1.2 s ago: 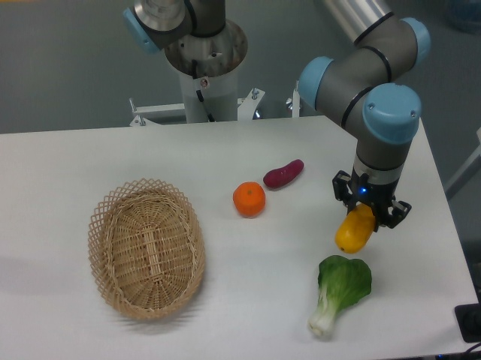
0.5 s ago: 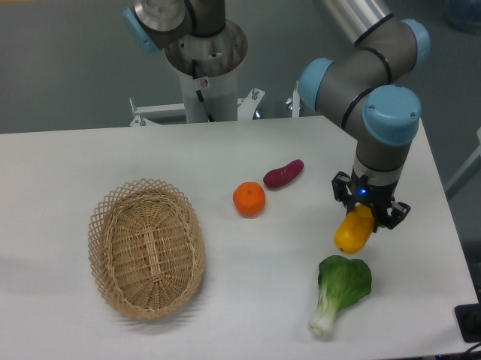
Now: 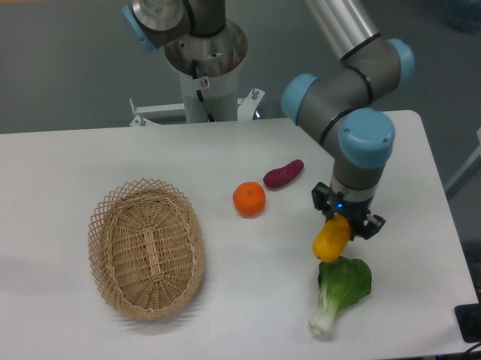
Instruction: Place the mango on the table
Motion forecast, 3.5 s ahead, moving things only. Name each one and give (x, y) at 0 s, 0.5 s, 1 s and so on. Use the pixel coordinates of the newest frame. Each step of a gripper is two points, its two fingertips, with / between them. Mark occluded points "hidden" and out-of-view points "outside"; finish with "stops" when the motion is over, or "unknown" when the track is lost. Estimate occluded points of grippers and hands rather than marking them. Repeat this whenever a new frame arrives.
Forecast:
yellow mango: (333, 236) (297, 253) (281, 264) (271, 275) (261, 285) stops
gripper: (347, 232)/(337, 226) (312, 244)/(302, 238) (280, 266)/(270, 260) (269, 278)/(252, 268) (279, 282)/(246, 264) (305, 275)/(266, 256) (355, 253)/(315, 234) (394, 237)/(353, 216)

